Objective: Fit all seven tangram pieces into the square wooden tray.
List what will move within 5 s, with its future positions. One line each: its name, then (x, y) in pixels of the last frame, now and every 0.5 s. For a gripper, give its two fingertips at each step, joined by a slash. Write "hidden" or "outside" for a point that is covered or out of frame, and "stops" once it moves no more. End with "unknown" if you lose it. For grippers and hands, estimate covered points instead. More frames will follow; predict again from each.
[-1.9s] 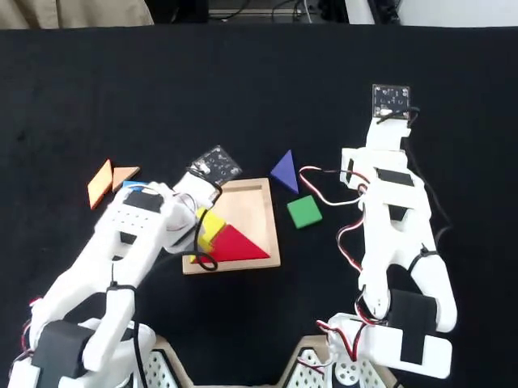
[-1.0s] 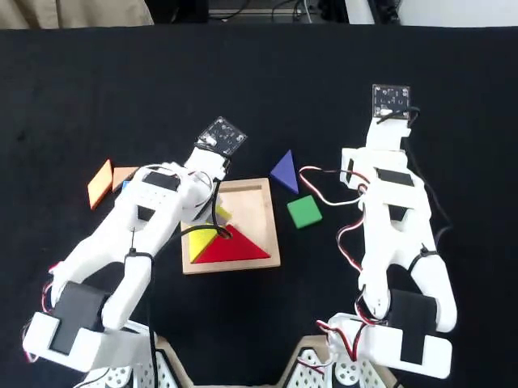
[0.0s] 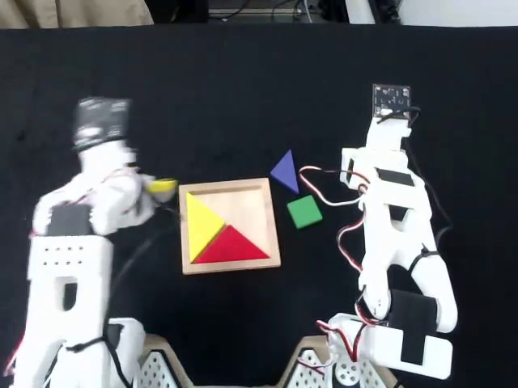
orange parallelogram: hidden (100, 184) (100, 184) (101, 184) (101, 183) (101, 182) (101, 175) (134, 177) (187, 194) hidden (255, 221)
left gripper: (176, 186)/(159, 198) (113, 194)/(101, 203) (106, 185)/(91, 192) (109, 188)/(90, 189) (107, 195)/(89, 183) (106, 201)/(87, 176) (102, 193)/(92, 171) (142, 184)/(126, 174) (230, 194)/(207, 200) (270, 209)/(247, 214) (269, 214)/(245, 223)

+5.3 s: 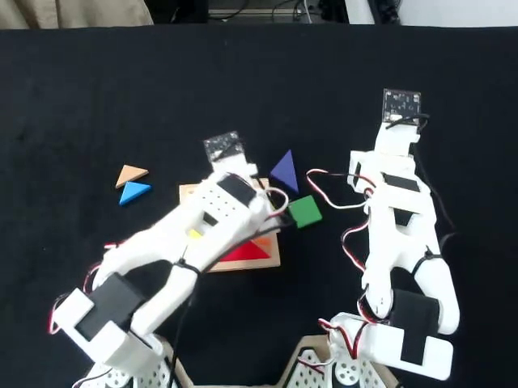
left gripper: (269, 218)/(243, 230) (212, 224)/(181, 241) (156, 230)/(119, 252) (120, 236)/(84, 261) stops
right gripper: (363, 192)/(380, 192) (330, 210)/(346, 208) (297, 228)/(312, 223) (253, 254)/(265, 244) (236, 241)/(250, 231) (237, 233)/(252, 224) (246, 229)/(260, 221) (255, 225)/(269, 218) (261, 229)/(275, 222) (262, 236)/(277, 229) (269, 230)/(284, 223)

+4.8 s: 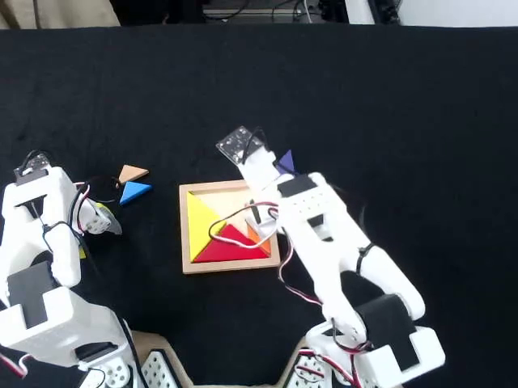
right gripper: (262, 234)/(277, 227) (279, 223)/(295, 217) (286, 209)/(301, 202) (276, 190)/(292, 183) (287, 172)/(302, 167) (297, 154)/(312, 150) (289, 151)/(304, 147) (288, 155)/(303, 151) (292, 158)/(308, 154) (270, 181)/(286, 173) (259, 183)/(282, 171)

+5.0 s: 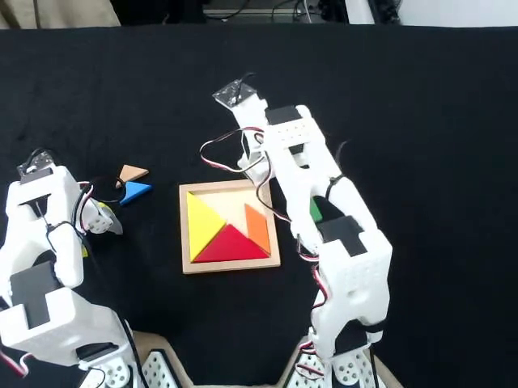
purple medium triangle: hidden hidden hidden hidden hidden hidden hidden hidden (285, 173) (251, 193) (250, 196)
right gripper: (259, 183)/(282, 171) (265, 177)/(286, 167) (268, 175)/(287, 166) (265, 175)/(286, 165) (264, 175)/(285, 165) (265, 175)/(285, 164) (268, 175)/(285, 164) (274, 174)/(290, 163) (275, 175)/(291, 164) (241, 196)/(258, 185) (241, 197)/(258, 186)

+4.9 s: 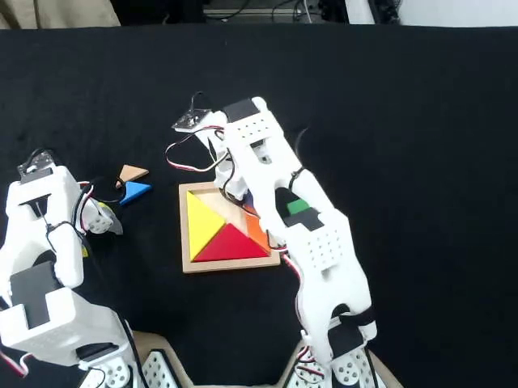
orange parallelogram: (257, 230) (257, 230) (257, 230) (257, 230) (252, 227) (248, 226) (248, 226) (248, 226) (248, 226) (247, 226) (251, 227)
purple medium triangle: (250, 196) (248, 195) (247, 195) (245, 195) (233, 196) (225, 197) (230, 198) (244, 201) hidden hidden hidden
right gripper: (240, 199)/(257, 188) (246, 192)/(262, 181) (251, 185)/(268, 174) (257, 178)/(274, 167) (243, 181)/(259, 170) (218, 191)/(233, 179) (228, 192)/(243, 180) (253, 190)/(269, 179) (230, 213)/(245, 201) (222, 216)/(237, 204) (244, 212)/(260, 202)

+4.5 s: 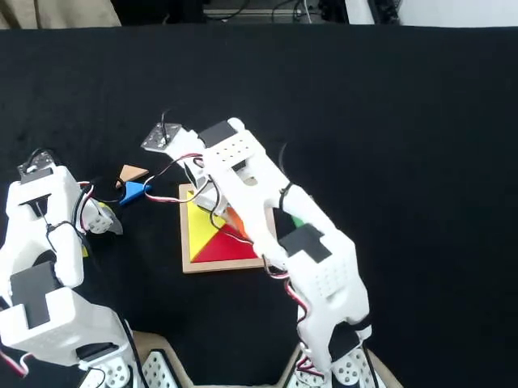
orange parallelogram: (247, 226) (251, 227) (255, 228) (259, 230) stops
left gripper: (123, 234)/(87, 257) (123, 234)/(87, 257) (123, 234)/(87, 257) (123, 234)/(87, 257) (123, 214)/(92, 223) (124, 193)/(97, 190) (127, 182)/(105, 173) (130, 187)/(113, 170) (134, 185)/(118, 169) (136, 185)/(121, 167) (141, 184)/(126, 166)
right gripper: (222, 216)/(237, 204) (244, 212)/(260, 202) (267, 208)/(282, 200) (289, 205)/(304, 198) (290, 206)/(307, 200) (290, 207)/(310, 201) stops

